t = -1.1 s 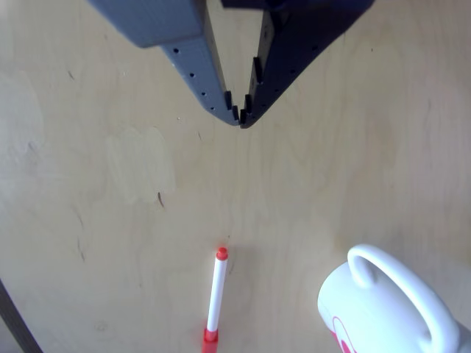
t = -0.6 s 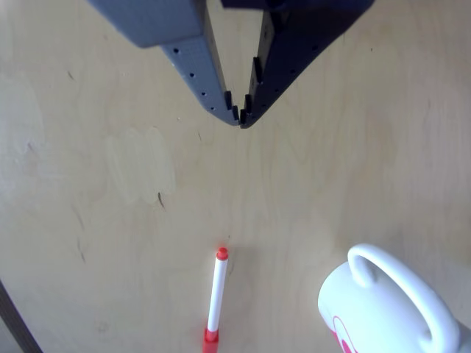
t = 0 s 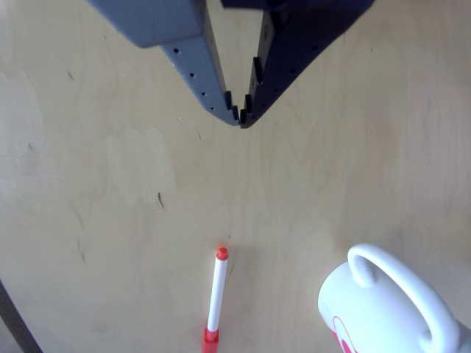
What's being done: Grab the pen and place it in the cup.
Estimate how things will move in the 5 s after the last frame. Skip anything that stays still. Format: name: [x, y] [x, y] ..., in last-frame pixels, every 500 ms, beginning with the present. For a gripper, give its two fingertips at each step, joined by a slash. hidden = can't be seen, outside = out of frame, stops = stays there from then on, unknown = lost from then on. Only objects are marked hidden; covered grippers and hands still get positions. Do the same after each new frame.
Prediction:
white marker pen with red cap: [215, 312] [215, 312] [215, 314] [239, 271] [244, 227] [233, 190] [211, 170] [199, 173] [207, 180] [211, 183] [205, 180]
grey and black gripper: [238, 125]/[243, 128] [238, 125]/[243, 128] [238, 125]/[243, 128] [238, 125]/[243, 128] [225, 127]/[243, 128] [204, 129]/[243, 128] [194, 130]/[243, 128] [194, 130]/[243, 128] [185, 130]/[243, 128] [179, 130]/[243, 128] [180, 130]/[243, 128]

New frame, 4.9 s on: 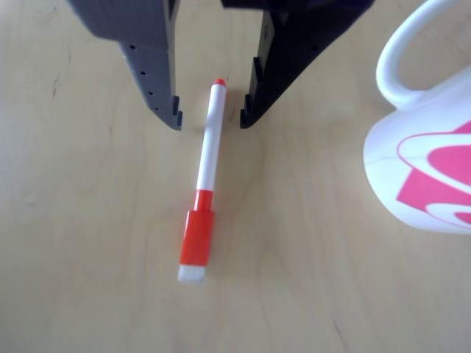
white marker pen with red cap: [205, 182] [206, 171] [208, 164] [218, 165] [228, 166] [236, 167] [236, 167] [236, 167] [236, 167] [236, 167] [234, 134]
grey and black gripper: [180, 130]/[243, 128] [181, 130]/[243, 128] [185, 130]/[243, 128] [199, 129]/[243, 128] [213, 128]/[243, 128] [224, 127]/[244, 128] stops

